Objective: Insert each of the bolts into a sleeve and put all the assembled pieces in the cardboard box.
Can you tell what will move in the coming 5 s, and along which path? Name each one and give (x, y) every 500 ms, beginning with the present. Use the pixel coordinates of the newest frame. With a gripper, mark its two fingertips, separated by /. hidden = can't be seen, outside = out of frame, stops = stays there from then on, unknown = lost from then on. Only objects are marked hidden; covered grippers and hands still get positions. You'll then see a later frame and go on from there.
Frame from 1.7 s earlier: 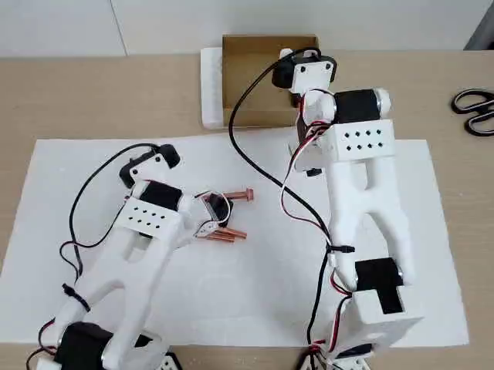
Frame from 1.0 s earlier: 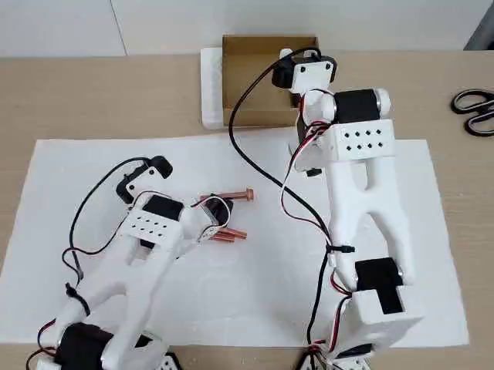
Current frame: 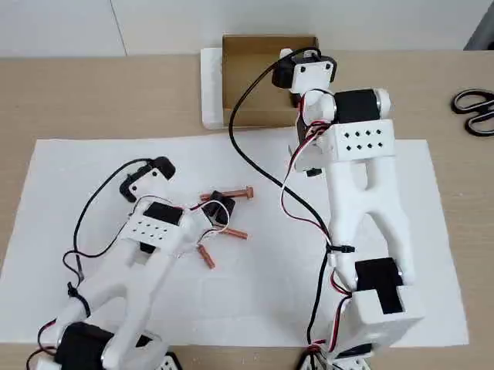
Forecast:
copper bolt: (198, 245) (177, 233) (155, 220) (156, 224) (156, 224) (156, 223) (157, 223) (159, 209) (156, 175) (147, 133) (147, 95)
black sleeve: (313, 164) (313, 164) (313, 164) (313, 164) (313, 164) (316, 164) (318, 163) (318, 163) (321, 163) (326, 163) (324, 167)
left gripper: (188, 236)/(198, 231) (171, 223)/(180, 222) (153, 210)/(162, 212) (154, 213)/(164, 215) (155, 213)/(164, 215) (156, 212)/(165, 215) (155, 212)/(165, 215) (157, 199)/(167, 202) (153, 167)/(164, 169) (142, 129)/(156, 130) (140, 95)/(156, 95)
right gripper: (303, 162)/(321, 159) (303, 162)/(321, 159) (303, 162)/(321, 159) (303, 162)/(321, 159) (303, 162)/(321, 159) (307, 161)/(325, 159) (309, 161)/(326, 159) (309, 161)/(326, 159) (311, 162)/(330, 159) (316, 165)/(336, 159) (313, 170)/(334, 163)

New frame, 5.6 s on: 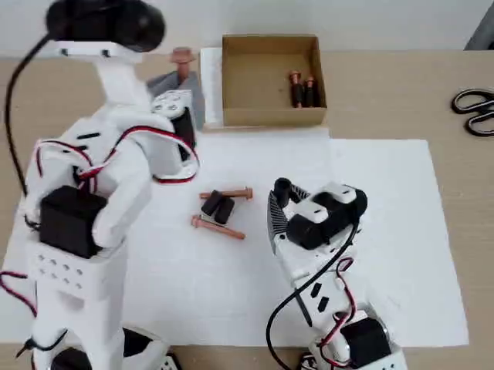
copper bolt: (184, 72) (207, 106) (232, 122) (245, 129) (242, 149) (242, 160) (247, 161) (250, 166) (250, 169) (249, 172) (248, 174)
black sleeve: (283, 191) (279, 198) (269, 207) (266, 209) (261, 212) (259, 214) (258, 214) (254, 216) (251, 218) stops
left gripper: (177, 72)/(193, 73) (198, 104)/(218, 108) (225, 122)/(241, 123) (238, 127)/(255, 129) (235, 148)/(250, 150) (235, 160)/(250, 162) (240, 162)/(256, 164) (243, 166)/(259, 169) (244, 169)/(258, 172) (243, 172)/(258, 175) (242, 174)/(257, 178)
right gripper: (272, 193)/(292, 186) (269, 200)/(289, 193) (259, 209)/(279, 202) (255, 211)/(275, 205) (251, 214)/(270, 208) (249, 216)/(268, 210) (248, 218)/(267, 210) (244, 220)/(263, 212) (242, 223)/(259, 215) stops

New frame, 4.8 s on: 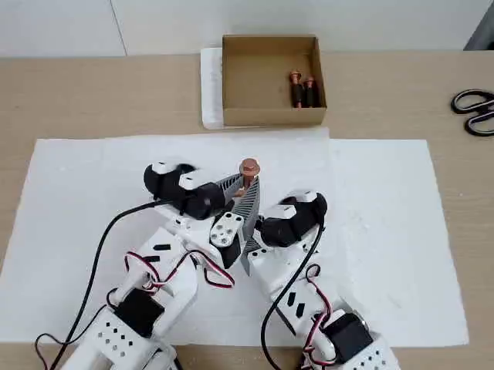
copper bolt: (248, 174) (249, 173) (247, 172) (248, 180) (248, 188) (249, 196) (249, 203) (251, 214) (308, 192) (338, 83) (306, 25)
black sleeve: (249, 220) (250, 220) (251, 220) (250, 220) (251, 220) (251, 220) (252, 220) (252, 221) (307, 199) (337, 92) (304, 32)
left gripper: (242, 174)/(256, 178) (242, 173)/(257, 177) (241, 172)/(255, 175) (241, 180)/(256, 183) (240, 185)/(258, 190) (239, 188)/(261, 196) (239, 192)/(264, 203) (215, 180)/(253, 189) (66, 163)/(112, 163) (80, 215)/(123, 215) (83, 220)/(126, 220)
right gripper: (240, 224)/(258, 216) (241, 224)/(259, 216) (242, 224)/(259, 215) (241, 224)/(259, 216) (241, 224)/(259, 216) (241, 224)/(260, 216) (242, 224)/(261, 217) (241, 225)/(261, 217) (296, 197)/(317, 193) (323, 91)/(348, 87) (293, 34)/(315, 32)

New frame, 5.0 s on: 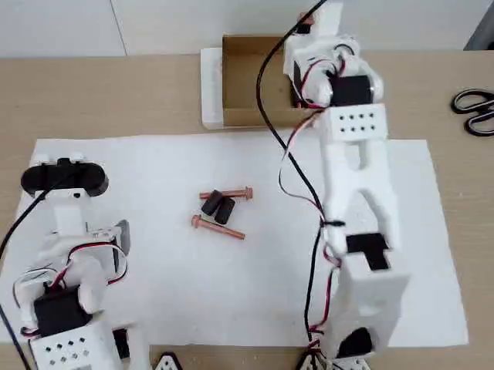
copper bolt: (306, 25) (291, 58) (278, 78) (271, 83) (274, 83) stops
black sleeve: (304, 32) (291, 66) (279, 85) (271, 91) (274, 91) stops
right gripper: (293, 34)/(315, 32) (282, 66)/(301, 64) (275, 82)/(296, 79) (272, 88)/(298, 84) (269, 103)/(296, 98) (258, 124)/(288, 119) (221, 175)/(249, 169) (213, 195)/(239, 190) (214, 207)/(237, 202) (217, 206)/(239, 204) (221, 206)/(241, 207)

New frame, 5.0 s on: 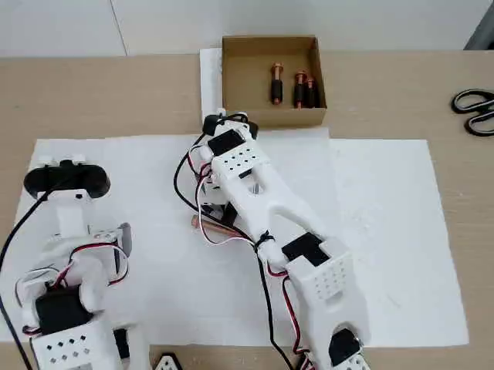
black sleeve: (230, 213) (231, 212) (239, 212) (278, 179) (302, 166) (319, 166) (346, 165) stops
left gripper: (85, 224)/(127, 224) (85, 224)/(127, 224) (85, 224)/(127, 224) (77, 211)/(120, 209) (118, 199)/(158, 197) (179, 192)/(215, 194) (197, 207)/(230, 214) (194, 211)/(225, 214) (191, 216)/(219, 215) (190, 219)/(216, 216) (191, 221)/(215, 218)
right gripper: (221, 206)/(241, 207) (222, 206)/(239, 207) (229, 207)/(246, 205) (268, 177)/(286, 174) (293, 164)/(311, 161) (310, 163)/(328, 160) (337, 162)/(354, 160) stops

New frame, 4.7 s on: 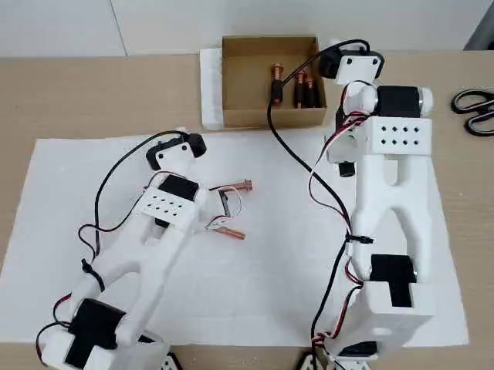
copper bolt: (218, 227) (218, 227) (215, 234) (214, 235) (210, 239) (194, 232) (172, 212) (167, 210) stops
left gripper: (190, 219)/(215, 217) (191, 222)/(215, 220) (194, 227)/(210, 224) (195, 228)/(208, 225) (196, 229)/(207, 227) (187, 220)/(197, 219) (168, 199)/(178, 201) (165, 199)/(174, 201) stops

